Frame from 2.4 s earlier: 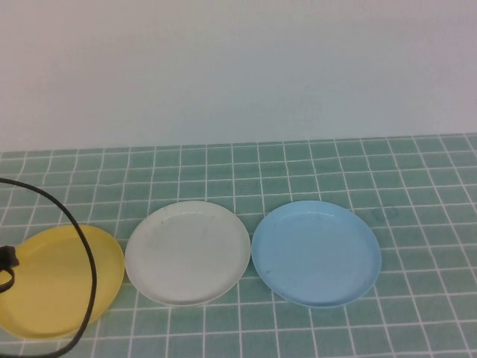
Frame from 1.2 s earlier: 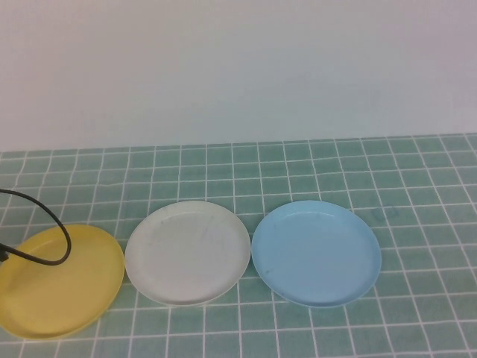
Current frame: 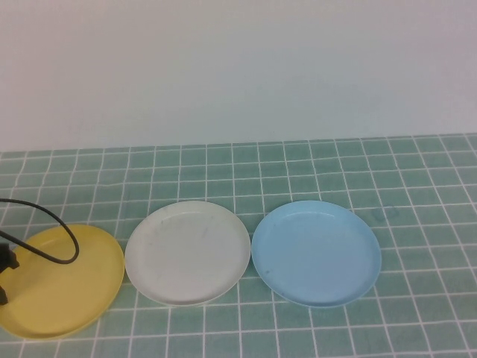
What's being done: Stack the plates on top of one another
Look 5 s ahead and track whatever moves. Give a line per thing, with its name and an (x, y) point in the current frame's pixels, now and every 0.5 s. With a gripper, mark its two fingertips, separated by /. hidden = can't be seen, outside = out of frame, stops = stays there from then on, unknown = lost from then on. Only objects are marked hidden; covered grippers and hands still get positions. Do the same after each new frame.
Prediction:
yellow plate: (60, 281) (54, 281) (56, 280) (57, 261) (78, 222) (143, 201) (184, 230) (186, 246) (193, 250) stops
robot's left gripper: outside/(11, 269) outside/(8, 271) (4, 277)/(8, 275) outside outside (100, 180)/(102, 180) (141, 208)/(143, 208) (141, 215)/(147, 216) (148, 183)/(157, 185) (95, 115)/(97, 116) outside

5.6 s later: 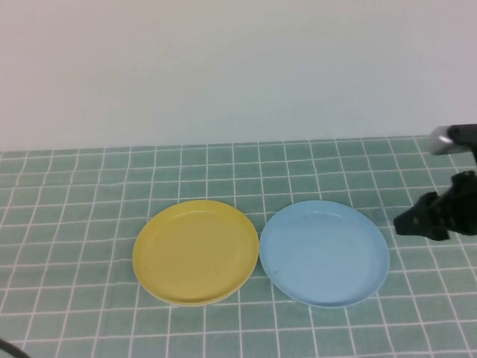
blue plate: (324, 254) (324, 254) (324, 254) (314, 234) (297, 199) (249, 209) (194, 243) (195, 250) stops
robot's right gripper: (397, 229)/(416, 225) (369, 221)/(388, 218) (364, 245)/(379, 242) (372, 245)/(373, 245) (375, 176)/(376, 175) (256, 185)/(256, 184) (238, 208)/(239, 208) (234, 213)/(247, 206) (245, 192)/(250, 188) (261, 146)/(261, 146) (291, 149)/(292, 149)

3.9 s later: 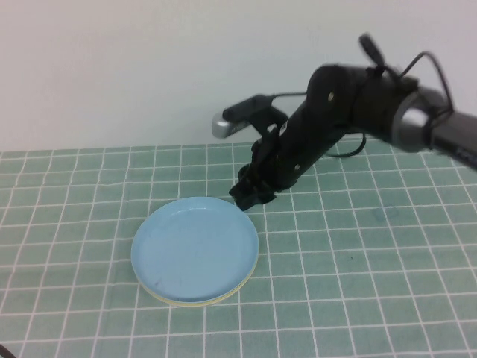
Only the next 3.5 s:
robot's right gripper: (238, 204)/(249, 196) (258, 147)/(258, 147) (292, 156)/(292, 156) (275, 138)/(275, 137) (348, 75)/(349, 75) outside outside outside

